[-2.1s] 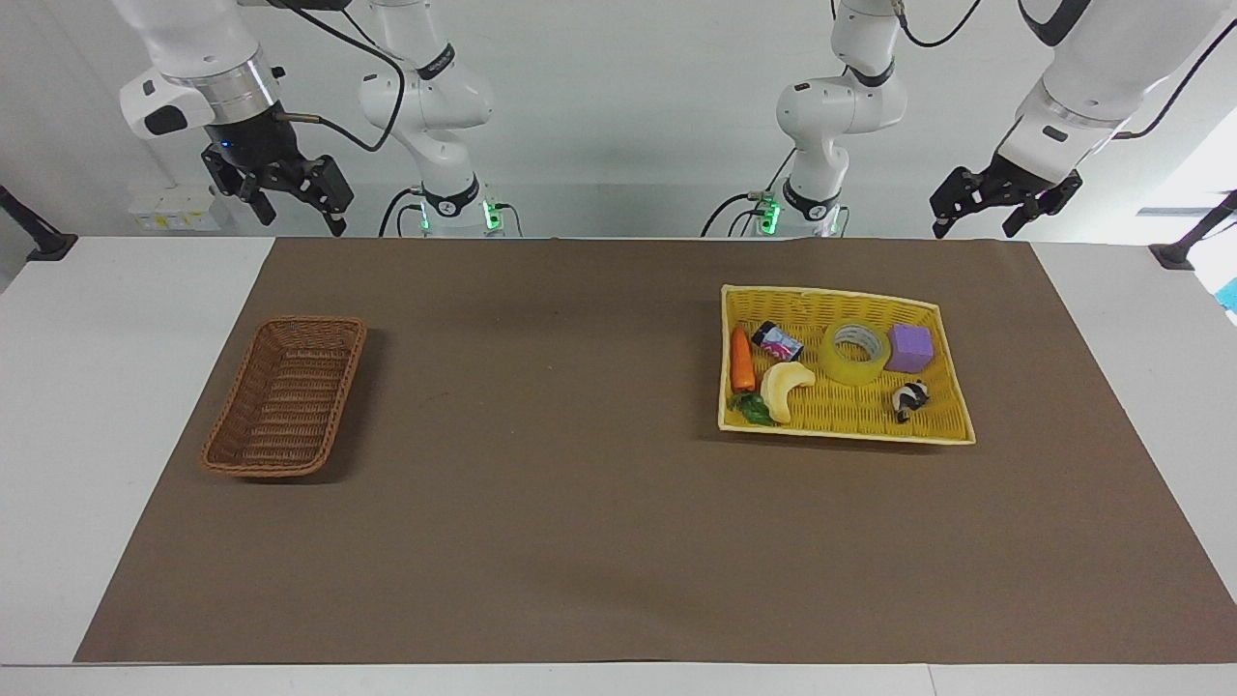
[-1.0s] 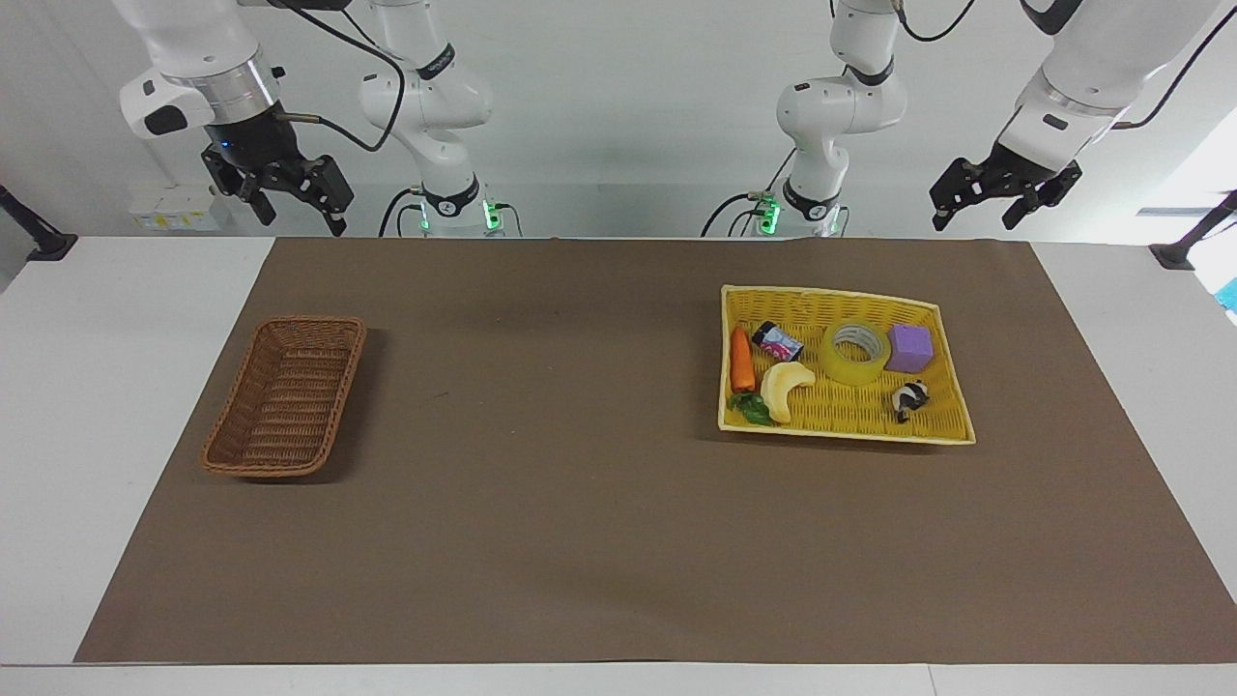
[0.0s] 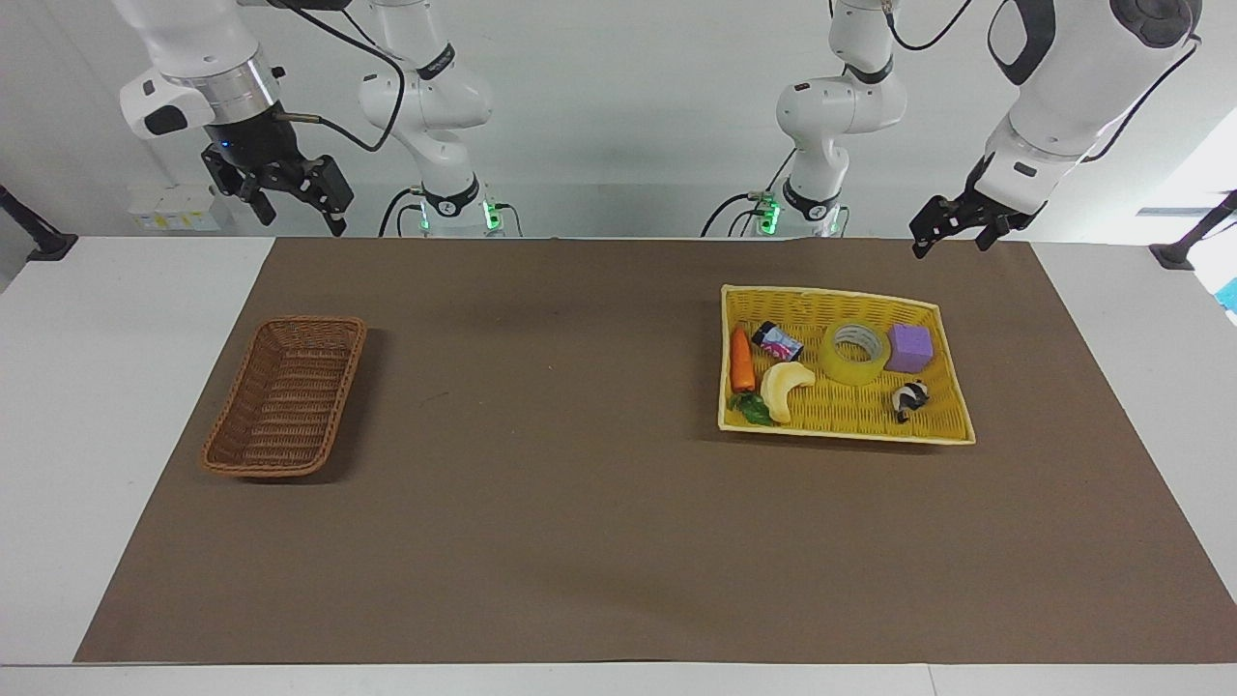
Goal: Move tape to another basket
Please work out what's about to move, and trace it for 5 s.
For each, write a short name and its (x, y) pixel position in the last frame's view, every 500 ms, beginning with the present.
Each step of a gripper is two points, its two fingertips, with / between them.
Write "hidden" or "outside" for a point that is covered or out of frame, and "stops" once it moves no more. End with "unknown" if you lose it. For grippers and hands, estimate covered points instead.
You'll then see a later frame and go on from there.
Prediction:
yellow tape roll: (854, 352) (854, 352) (854, 352) (854, 352) (854, 352) (854, 352) (854, 352) (855, 349) (857, 344) (875, 322) (907, 309)
robot's left gripper: (921, 253)/(980, 246) (901, 281)/(954, 267) (884, 308)/(928, 289) (858, 336)/(889, 311) (841, 340)/(869, 319) (845, 342)/(870, 321) (855, 342)/(874, 323) (856, 338)/(864, 332) (869, 335)/(877, 329) (891, 320)/(902, 317) (928, 310)/(941, 309)

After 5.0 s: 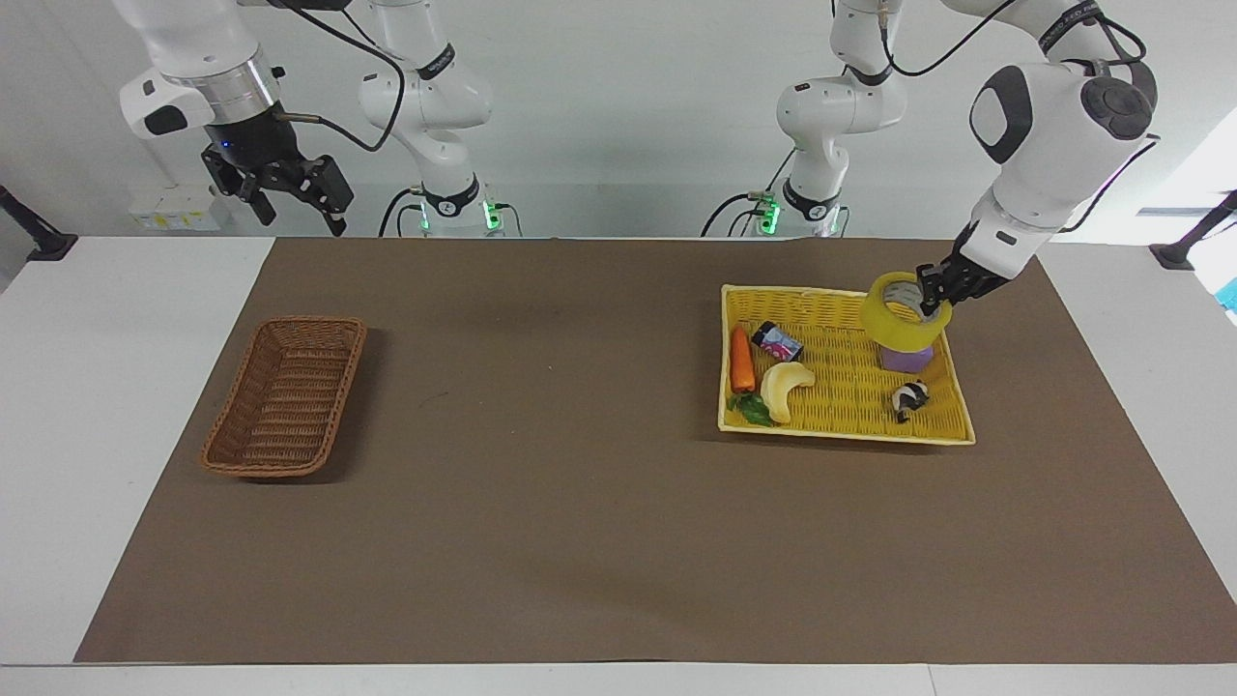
yellow tape roll: (906, 311) (932, 251) (926, 244) (879, 246) (794, 232) (707, 208) (616, 185) (575, 176) (560, 174) stops
robot's left gripper: (927, 311)/(940, 310) (957, 253)/(971, 253) (957, 248)/(972, 248) (904, 250)/(919, 250) (820, 236)/(835, 236) (721, 213)/(735, 212) (639, 189)/(652, 191) (582, 175)/(595, 179) (583, 182)/(595, 186) stops
robot's right gripper: (272, 219)/(338, 229) (272, 219)/(338, 229) (272, 219)/(338, 229) (272, 219)/(338, 229) (272, 219)/(338, 229) (272, 219)/(338, 229) (272, 219)/(338, 229) (272, 219)/(338, 229) (272, 219)/(338, 229) (284, 218)/(351, 226) (368, 219)/(430, 206)

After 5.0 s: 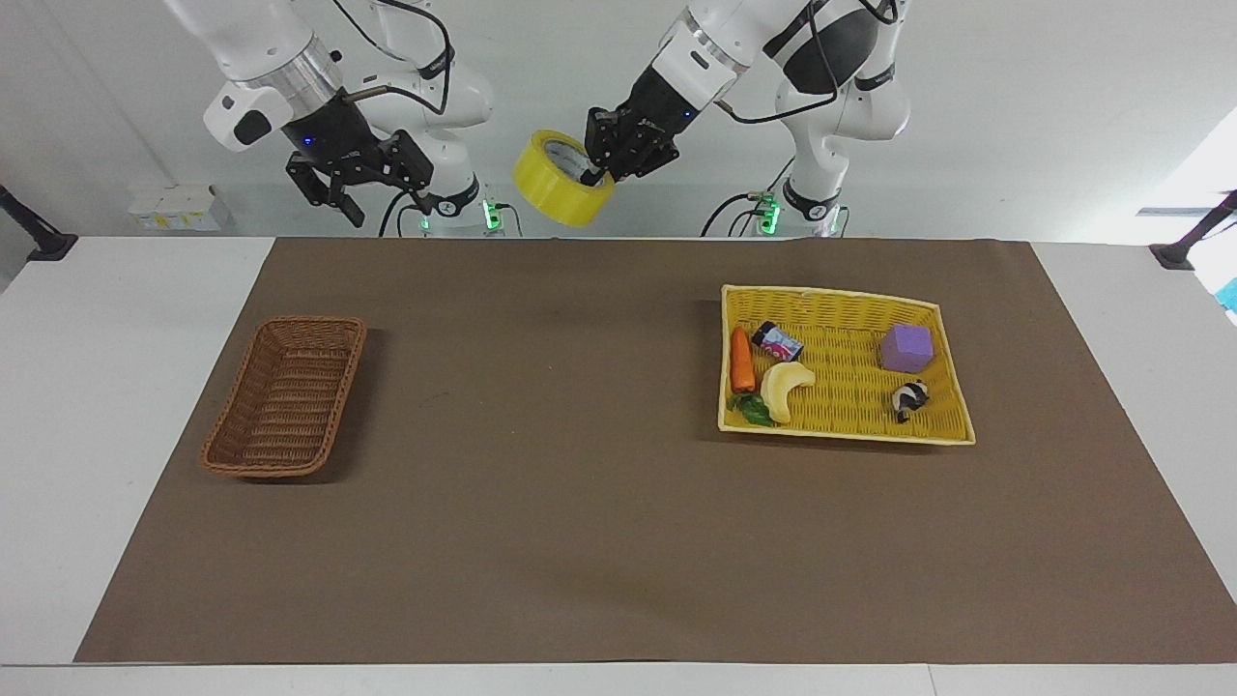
yellow tape roll: (564, 178) (560, 209) (528, 228) (520, 220) (513, 225) (456, 244) (351, 299) (297, 362) (292, 383) stops
robot's left gripper: (585, 185)/(598, 189) (582, 214)/(594, 216) (550, 235)/(562, 237) (544, 225)/(556, 228) (537, 222)/(555, 227) (564, 186)/(615, 200) (675, 256)/(723, 251) (802, 290)/(855, 287) (825, 289)/(882, 285) (873, 287)/(934, 284) (955, 251)/(1023, 254)
robot's right gripper: (365, 220)/(427, 208) (429, 207)/(482, 177) (474, 222)/(525, 188) (477, 224)/(516, 196) (478, 222)/(506, 204) (424, 238)/(450, 222) (320, 279)/(342, 274) (275, 360)/(293, 357) (274, 376)/(291, 370) (270, 382)/(296, 373) (233, 384)/(282, 375)

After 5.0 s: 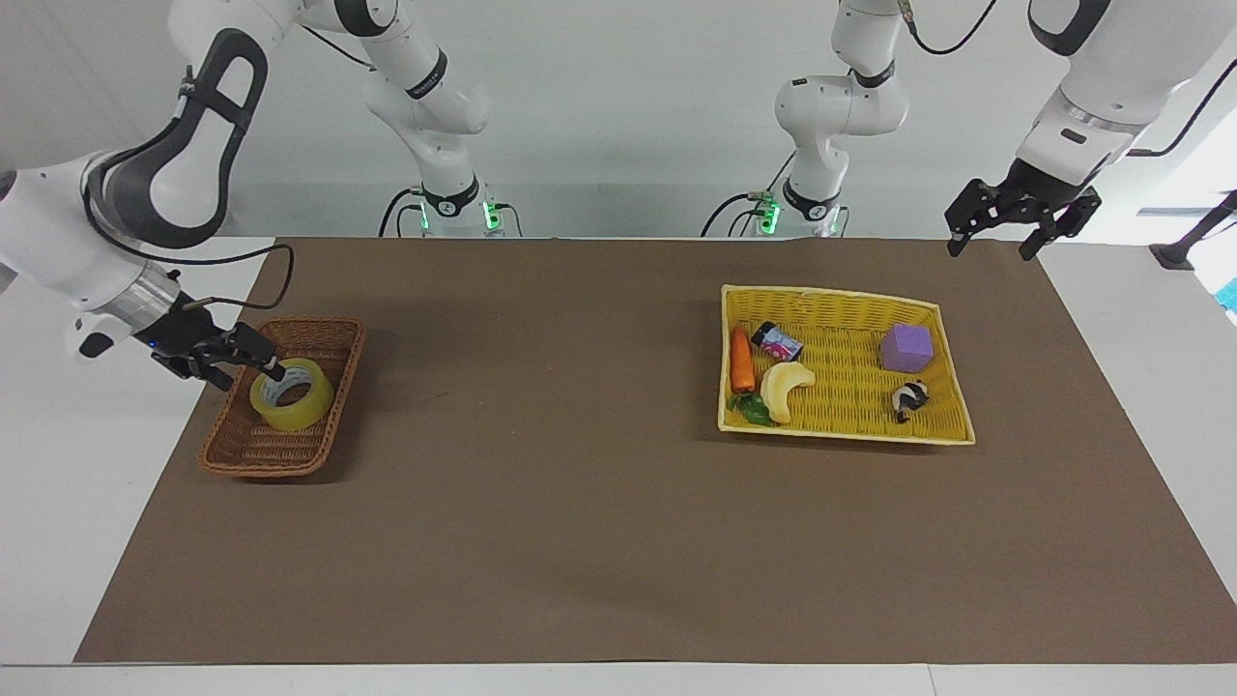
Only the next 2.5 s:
robot's left gripper: (954, 253)/(1021, 256) (968, 236)/(1038, 239) stops
robot's right gripper: (233, 385)/(281, 375) (273, 361)/(334, 365) (312, 293)/(372, 303) (266, 209)/(329, 221) stops

